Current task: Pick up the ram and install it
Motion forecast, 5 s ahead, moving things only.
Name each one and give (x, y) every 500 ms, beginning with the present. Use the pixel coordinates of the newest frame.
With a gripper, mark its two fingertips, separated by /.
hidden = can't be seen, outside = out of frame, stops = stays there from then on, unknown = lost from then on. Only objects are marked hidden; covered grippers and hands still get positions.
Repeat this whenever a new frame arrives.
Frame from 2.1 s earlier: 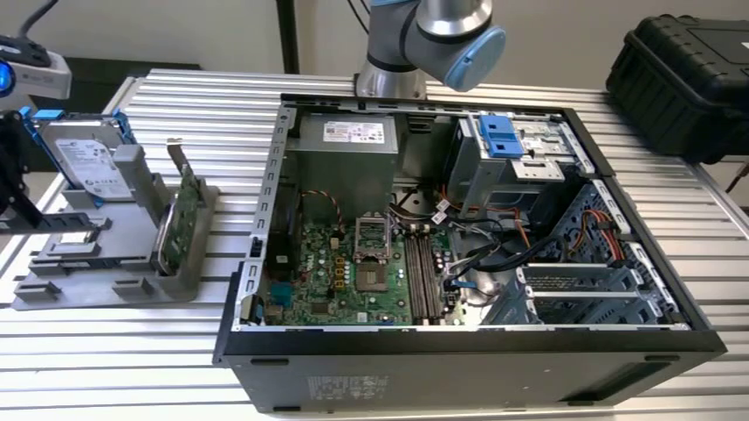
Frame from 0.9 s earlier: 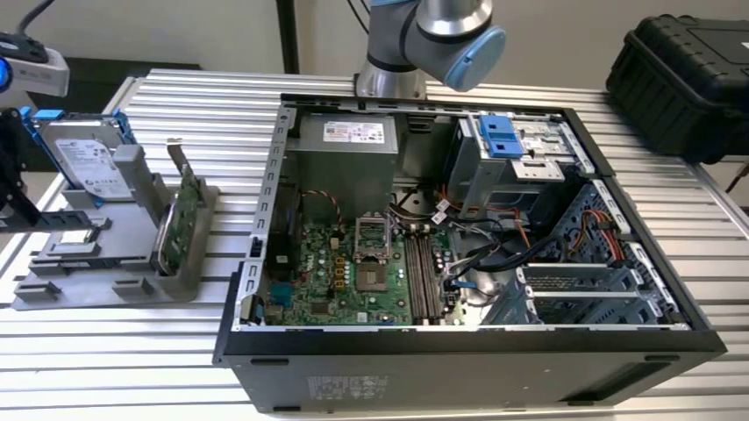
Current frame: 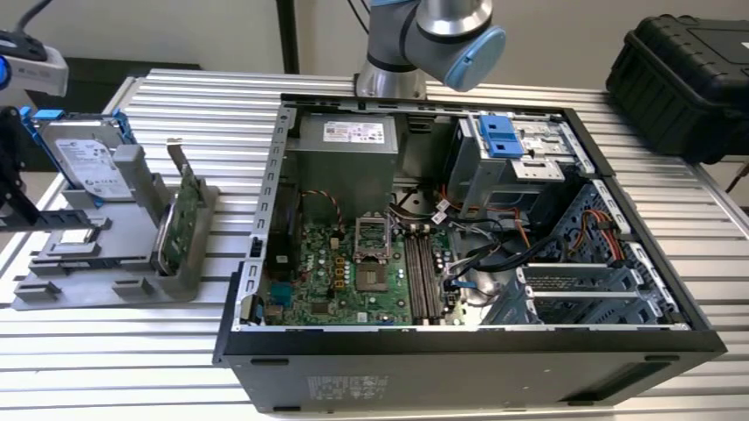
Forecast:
RAM stick: (20, 221) (19, 220) (19, 220) (18, 219) (16, 218) (14, 216) (11, 214) (8, 212) (7, 210) stops
gripper: (26, 221)/(26, 221) (25, 220)/(25, 220) (25, 219)/(25, 219) (24, 219)/(24, 219) (23, 217)/(23, 217) (21, 215)/(21, 215) (18, 212)/(18, 212) (17, 211)/(17, 211) (15, 209)/(15, 209) stops

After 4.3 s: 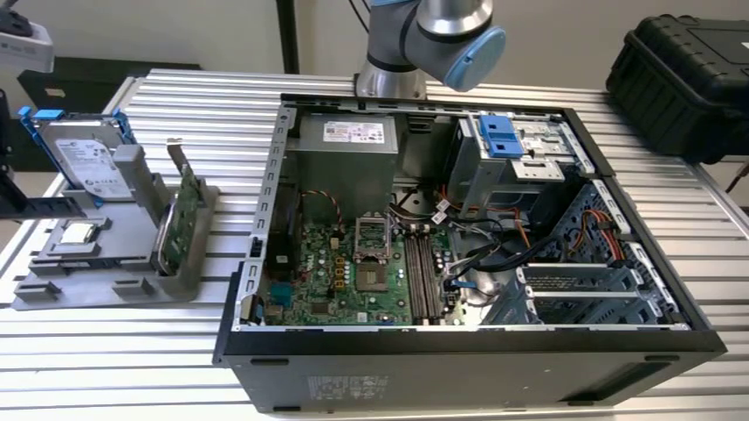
RAM stick: (6, 209) (4, 207) (3, 205) (1, 202) (1, 199) (0, 196) (0, 194) (0, 192) (0, 189) stops
gripper: (14, 208)/(14, 208) (12, 206)/(12, 206) (10, 204)/(10, 204) (8, 202)/(8, 202) (5, 198)/(5, 198) (3, 196)/(3, 196) (0, 194)/(0, 194) outside outside outside outside

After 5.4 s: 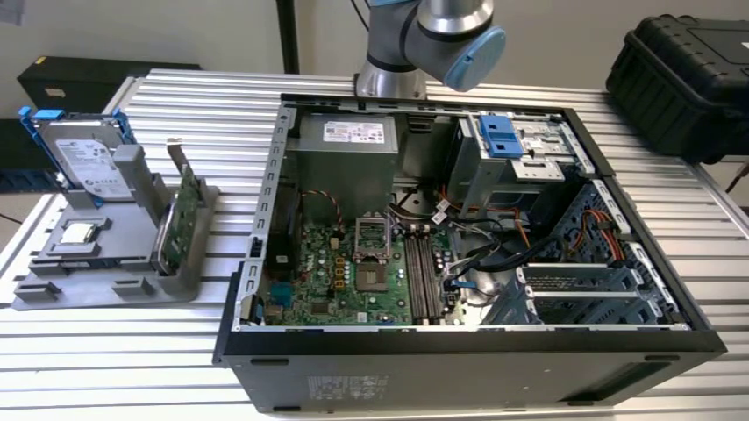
gripper: outside outside outside outside outside outside outside (1, 182)/(1, 182) (5, 182)/(5, 182) (10, 182)/(10, 182) (17, 182)/(17, 182)

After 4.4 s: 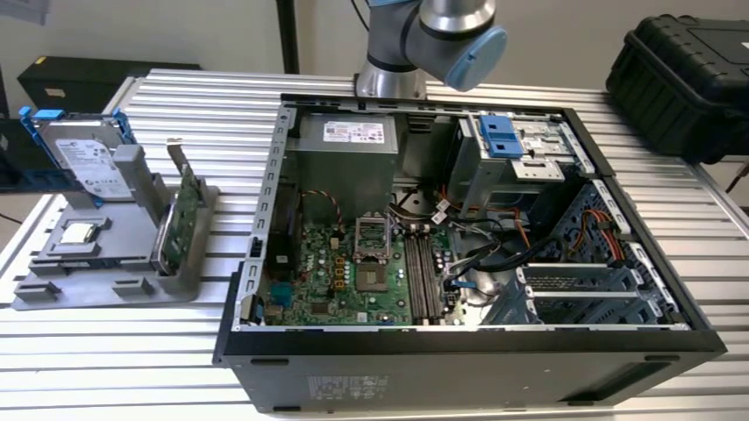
RAM stick: (1, 181) (7, 182) (12, 182) (18, 182) (23, 182) (27, 182) stops
gripper: (9, 182)/(9, 182) (15, 182)/(15, 182) (22, 182)/(22, 182) (28, 182)/(28, 182) (34, 182)/(34, 182) (38, 182)/(38, 182) stops

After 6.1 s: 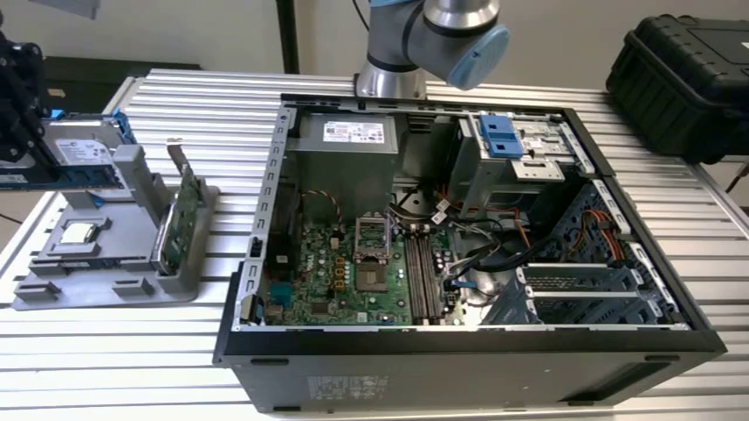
RAM stick: (39, 178) (42, 178) (46, 178) (49, 178) (53, 178) (56, 178) (60, 178) (64, 178) (68, 178) (73, 178) (77, 178)
gripper: (49, 178)/(49, 178) (54, 178)/(54, 178) (58, 178)/(58, 178) (62, 178)/(62, 178) (67, 178)/(67, 178) (71, 178)/(71, 178) (75, 178)/(75, 178) (79, 178)/(79, 178) (83, 178)/(83, 178) (87, 178)/(87, 178) (91, 178)/(91, 178)

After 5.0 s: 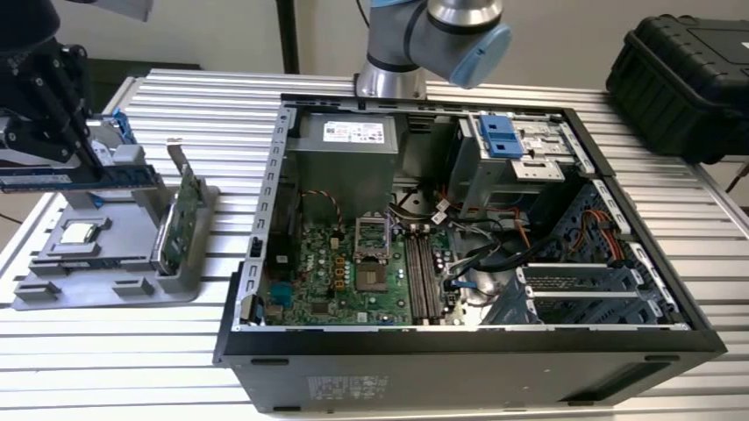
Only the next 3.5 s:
RAM stick: (77, 178) (81, 178) (84, 178) (87, 178) (88, 177) (90, 177) (93, 177) (96, 177)
gripper: (91, 178)/(91, 178) (94, 178)/(94, 178) (98, 178)/(98, 178) (102, 178)/(102, 178) (103, 177)/(103, 177) (104, 177)/(104, 177) (108, 176)/(108, 176) (112, 176)/(112, 176)

